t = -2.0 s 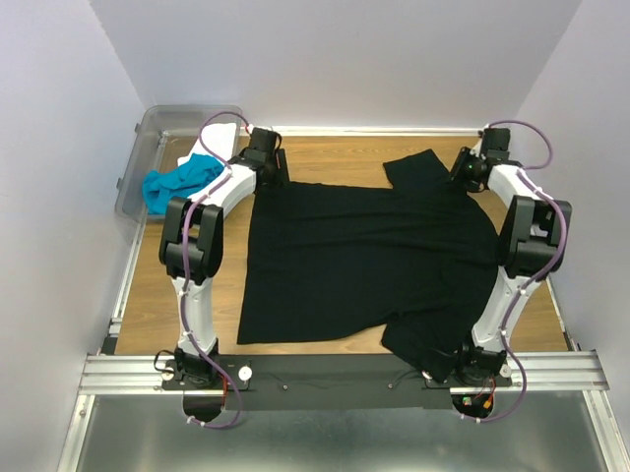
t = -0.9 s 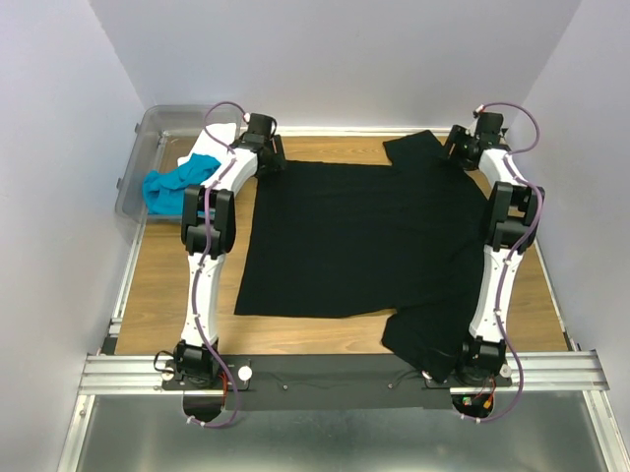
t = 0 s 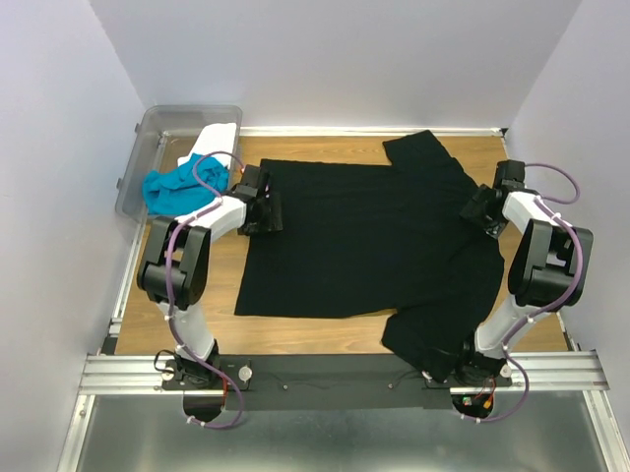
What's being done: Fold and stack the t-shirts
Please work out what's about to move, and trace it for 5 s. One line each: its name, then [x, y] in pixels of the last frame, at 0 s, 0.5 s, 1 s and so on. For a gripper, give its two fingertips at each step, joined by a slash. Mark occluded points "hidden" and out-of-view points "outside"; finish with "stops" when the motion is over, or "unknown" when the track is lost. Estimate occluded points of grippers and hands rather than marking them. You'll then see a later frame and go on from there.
robot's left gripper: [256, 232]/[281, 228] [253, 242]/[278, 238] [258, 241]/[277, 239] [254, 261]/[272, 259] [246, 171]/[272, 166] [250, 169]/[275, 166] [248, 170]/[273, 167] [245, 170]/[269, 168] [244, 170]/[269, 168] [250, 166]/[270, 163] [260, 163]/[270, 162]
robot's right gripper: [462, 220]/[481, 234] [468, 218]/[487, 232] [459, 212]/[480, 226] [458, 216]/[479, 230] [463, 176]/[477, 181] [453, 169]/[467, 173] [450, 170]/[463, 173] [451, 171]/[457, 172] [459, 171]/[459, 171] [464, 172]/[464, 172] [464, 173]/[464, 173]

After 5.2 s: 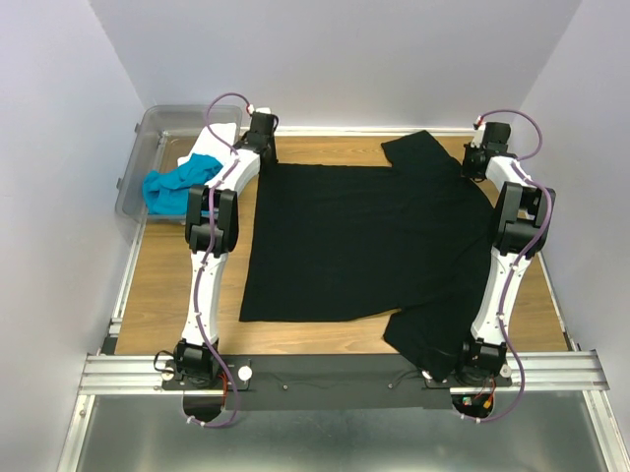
black t-shirt: [376, 248] [377, 249] [378, 251] [378, 249] [379, 250] [383, 254] [391, 258] stops
robot's left gripper: [260, 159]/[269, 158] [257, 172]/[271, 170] [259, 198]/[274, 196] [260, 178]/[276, 175] [262, 178]/[278, 175] [266, 209]/[280, 206] [277, 216]/[294, 213] [272, 187]/[292, 184] [274, 184]/[291, 181] [277, 185]/[292, 184] [286, 185]/[286, 185]
robot's right gripper: [464, 173]/[464, 173] [464, 176]/[464, 176] [465, 178]/[465, 178] [468, 178]/[468, 178] [468, 178]/[468, 178] [474, 179]/[474, 179] [487, 183]/[487, 183] stops

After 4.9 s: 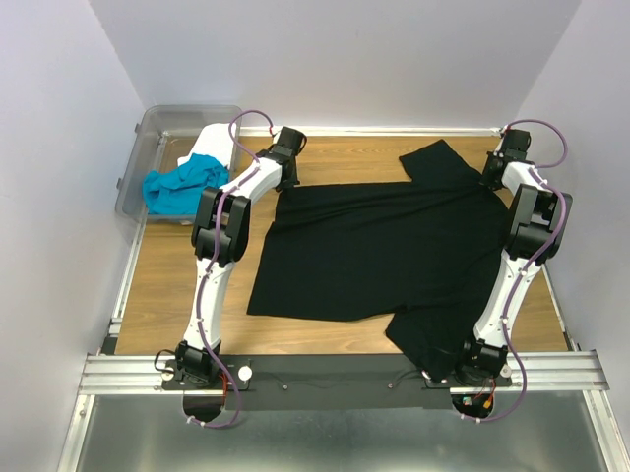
black t-shirt: [392, 257] [387, 244] [385, 240] [386, 245] [388, 251] [389, 257] stops
robot's left gripper: [286, 186]/[286, 186] [273, 151]/[273, 151] [272, 138]/[272, 138] [269, 146]/[269, 146] [267, 163]/[267, 163] [264, 177]/[264, 177] [265, 196]/[265, 196] [265, 195]/[265, 195] [264, 192]/[264, 192] [261, 206]/[271, 204] [259, 189]/[276, 185]
robot's right gripper: [486, 183]/[486, 183] [484, 169]/[484, 169] [481, 160]/[481, 160] [482, 168]/[482, 168] [488, 176]/[488, 176] [491, 194]/[491, 194] [492, 201]/[492, 201] [492, 205]/[492, 205] [499, 200]/[499, 200] [495, 212]/[506, 219] [491, 181]/[507, 190]

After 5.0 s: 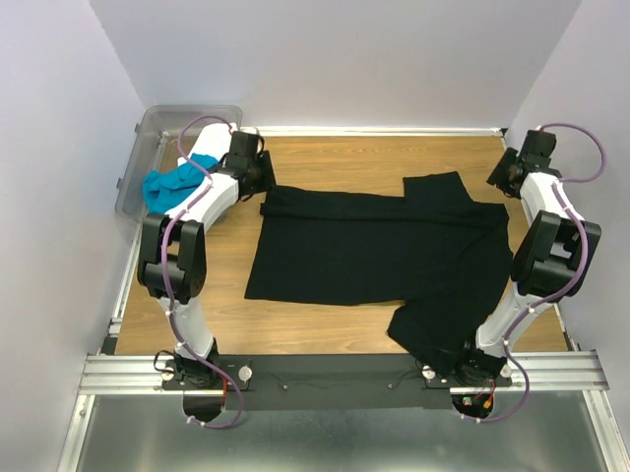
robot's left gripper: [259, 189]/[276, 185] [274, 190]/[290, 187] [269, 198]/[288, 196] [267, 204]/[286, 203] [263, 208]/[282, 207] [262, 212]/[281, 210] [262, 213]/[281, 210] [262, 211]/[281, 209] [262, 211]/[281, 209] [271, 193]/[289, 190] [274, 195]/[290, 191]
robot's right gripper: [490, 181]/[507, 190] [460, 174]/[475, 179] [453, 174]/[467, 178] [447, 174]/[447, 174] [449, 178]/[449, 178] [436, 242]/[436, 242] [440, 248]/[440, 248] [467, 268]/[467, 268] [460, 267]/[472, 278] [476, 224]/[494, 245] [499, 206]/[509, 226]

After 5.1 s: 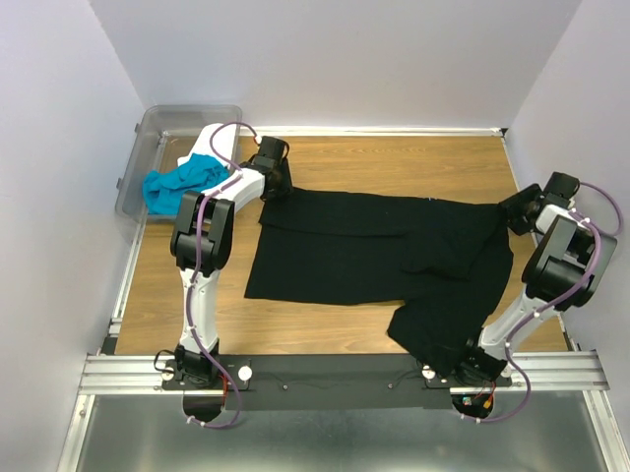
black t-shirt: [391, 266] [395, 258] [399, 249] [400, 247] [400, 247] [400, 247] [400, 247] [400, 247] [400, 247] [401, 246] [405, 243]
robot's left gripper: [274, 194]/[290, 191] [275, 191]/[289, 187] [276, 185]/[291, 180] [259, 181]/[286, 172] [262, 219]/[289, 215] [259, 193]/[285, 187] [263, 176]/[286, 171] [263, 183]/[285, 178] [268, 187]/[284, 184] [270, 187]/[279, 185] [275, 185]/[275, 185]
robot's right gripper: [498, 204]/[507, 222] [502, 199]/[502, 199] [497, 174]/[499, 176] [499, 173]/[511, 188] [479, 214]/[488, 224] [493, 194]/[502, 202] [496, 184]/[504, 192] [493, 184]/[500, 191] [491, 183]/[493, 185] [494, 180]/[494, 180] [500, 172]/[500, 172]

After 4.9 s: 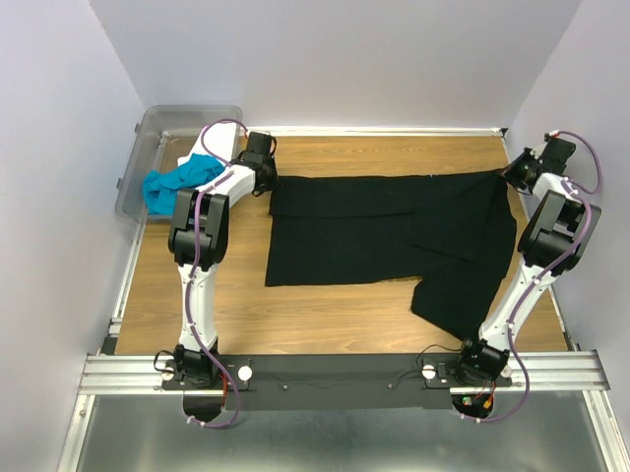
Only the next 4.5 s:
robot's left gripper: [274, 186]/[275, 185] [267, 186]/[283, 182] [267, 205]/[276, 202] [275, 207]/[275, 207] [280, 205]/[280, 205] [287, 212]/[287, 212] stops
robot's right gripper: [499, 172]/[499, 172] [499, 174]/[499, 174] [499, 174]/[499, 174] [499, 174]/[499, 174] [500, 171]/[500, 171] [504, 170]/[504, 170] [497, 170]/[506, 178] [493, 189]/[500, 195] [502, 193]/[502, 193] [514, 186]/[516, 187]

